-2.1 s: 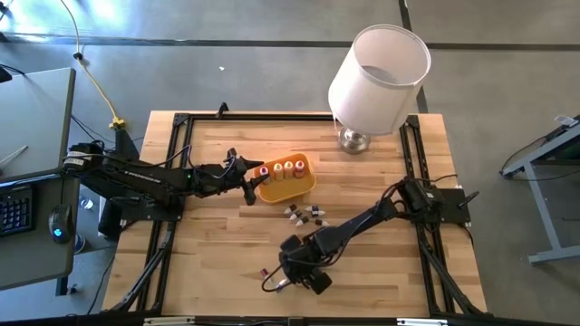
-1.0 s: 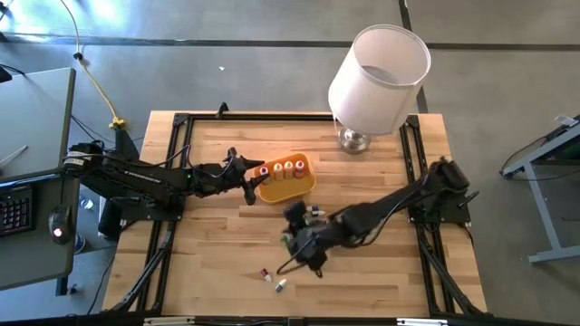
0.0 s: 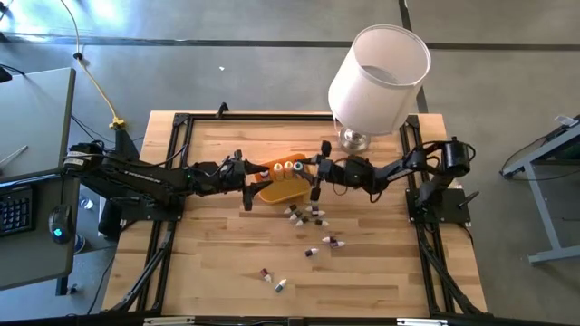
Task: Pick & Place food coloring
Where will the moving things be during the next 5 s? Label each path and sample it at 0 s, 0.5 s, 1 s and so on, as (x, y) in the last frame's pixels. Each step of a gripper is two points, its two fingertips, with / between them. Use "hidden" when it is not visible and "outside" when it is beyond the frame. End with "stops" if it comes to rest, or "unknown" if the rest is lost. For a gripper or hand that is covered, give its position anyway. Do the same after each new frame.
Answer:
robot's left gripper: (270, 169)/(273, 181) (270, 169)/(273, 181) (269, 171)/(273, 183) (272, 184)/(273, 195) (268, 218)/(264, 231) (266, 219)/(263, 232) (266, 219)/(263, 232) (266, 219)/(263, 232) (266, 219)/(263, 233) (265, 227)/(261, 241) (262, 258)/(257, 272)
robot's right gripper: (293, 170)/(295, 162) (293, 170)/(294, 166) (296, 170)/(297, 165) (307, 220)/(306, 214) (318, 242)/(315, 231) (323, 256)/(319, 246) (323, 256)/(319, 246) (323, 256)/(319, 246) (323, 256)/(319, 246) (320, 254)/(316, 244) (307, 246)/(304, 234)

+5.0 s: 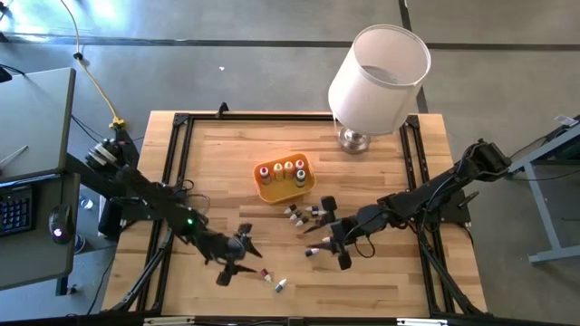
small red food coloring bottle: (266, 275) (266, 275) (268, 273) (271, 266) (278, 223) hidden hidden hidden hidden hidden (276, 186)
small navy food coloring bottle: (312, 252) (312, 252) (312, 252) (312, 252) (312, 252) (312, 252) (312, 252) (312, 252) (311, 251) (302, 234) (288, 204)
robot's left gripper: (262, 258)/(257, 272) (268, 270)/(261, 283) (270, 266)/(265, 278) (272, 265)/(270, 270) (284, 221)/(284, 226) (278, 176)/(280, 181) (284, 182)/(286, 190) (292, 179)/(294, 188) (293, 181)/(295, 189) (276, 154)/(279, 164) (269, 149)/(272, 159)
robot's right gripper: (307, 246)/(304, 234) (306, 244)/(303, 231) (305, 244)/(302, 232) (305, 244)/(302, 232) (305, 242)/(302, 230) (305, 239)/(303, 227) (309, 239)/(307, 229) (311, 262)/(307, 252) (310, 255)/(307, 247) (301, 252)/(299, 248) (281, 187)/(282, 182)

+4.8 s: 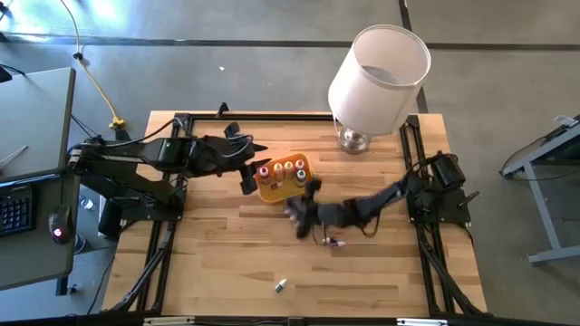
small navy food coloring bottle: (290, 209) (286, 196) (284, 188) stops
robot's left gripper: (268, 147)/(272, 157) (268, 153)/(271, 163) (268, 153)/(271, 163) (269, 159)/(271, 169) (272, 165)/(274, 174) stops
robot's right gripper: (284, 202)/(285, 198) (281, 181)/(281, 177) (279, 184)/(280, 176) (314, 246)/(311, 238) (321, 248)/(319, 240) (319, 250)/(318, 241) (321, 254)/(319, 245) (331, 248)/(329, 239) (331, 240)/(330, 232) stops

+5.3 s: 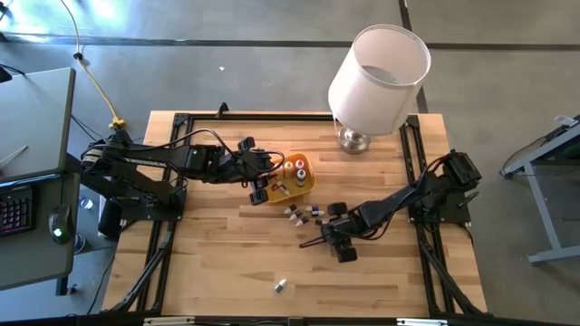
small maroon food coloring bottle: hidden (291, 191) (292, 180) (292, 186) stops
robot's left gripper: (274, 164)/(277, 174) (274, 164)/(277, 174) (275, 180)/(275, 190) (273, 241)/(273, 250) (272, 249)/(273, 257) (275, 255)/(276, 263) (276, 257)/(278, 266) (277, 274)/(277, 283) (286, 282)/(285, 292) (284, 277)/(284, 287) (277, 274)/(277, 284)
robot's right gripper: (331, 241)/(329, 233) (306, 227)/(305, 223) (291, 184)/(291, 178) (291, 193)/(291, 184) (293, 214)/(293, 204) (298, 214)/(299, 205) (297, 221)/(297, 211) (297, 222)/(297, 212) (297, 228)/(296, 218) stops

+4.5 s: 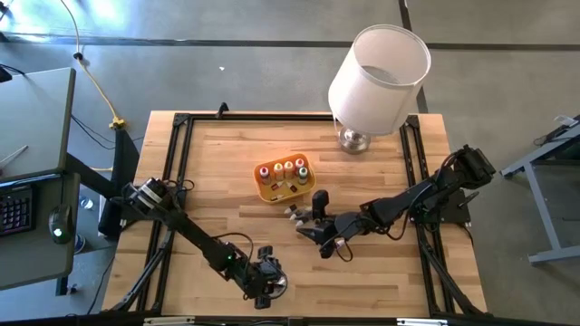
robot's left gripper: (284, 277)/(284, 287) (277, 274)/(277, 284) (265, 275)/(266, 285) (260, 282)/(258, 292) (267, 276)/(265, 285) (275, 267)/(274, 273) (281, 254)/(280, 258) (289, 209)/(289, 213) (288, 183)/(288, 186) (283, 177)/(284, 185) (285, 178)/(286, 187)
robot's right gripper: (297, 229)/(296, 219) (297, 229)/(295, 219) (297, 230)/(295, 220) (296, 232)/(294, 223) (296, 233)/(294, 223) (297, 233)/(295, 223) (318, 234)/(316, 224) (329, 236)/(328, 227) (328, 235)/(328, 226) (321, 227)/(321, 217) (332, 256)/(329, 247)

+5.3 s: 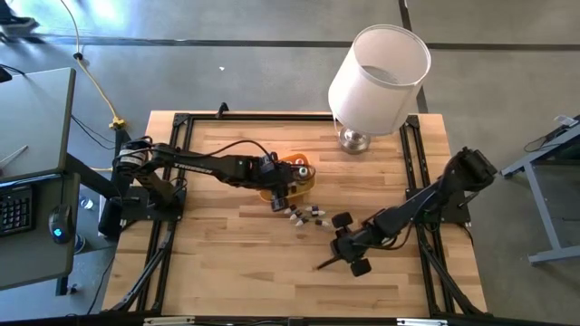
small purple food coloring bottle: hidden hidden hidden hidden (341, 242) (318, 218) (292, 183) hidden hidden (289, 187) (289, 187)
robot's left gripper: (288, 178)/(290, 188) (291, 178)/(294, 187) (292, 178)/(294, 187) (292, 178)/(294, 187) (292, 178)/(295, 187) (287, 162)/(289, 172) (268, 157)/(270, 167) (239, 149)/(242, 159) (244, 177)/(248, 186) (251, 188)/(254, 196) (251, 188)/(254, 196)
robot's right gripper: (338, 255)/(334, 246) (339, 248)/(337, 240) (334, 248)/(331, 240) (350, 244)/(347, 237) (345, 245)/(342, 239) (315, 215)/(316, 210) (290, 187)/(291, 181) (305, 211)/(305, 203) (318, 231)/(318, 223) stops

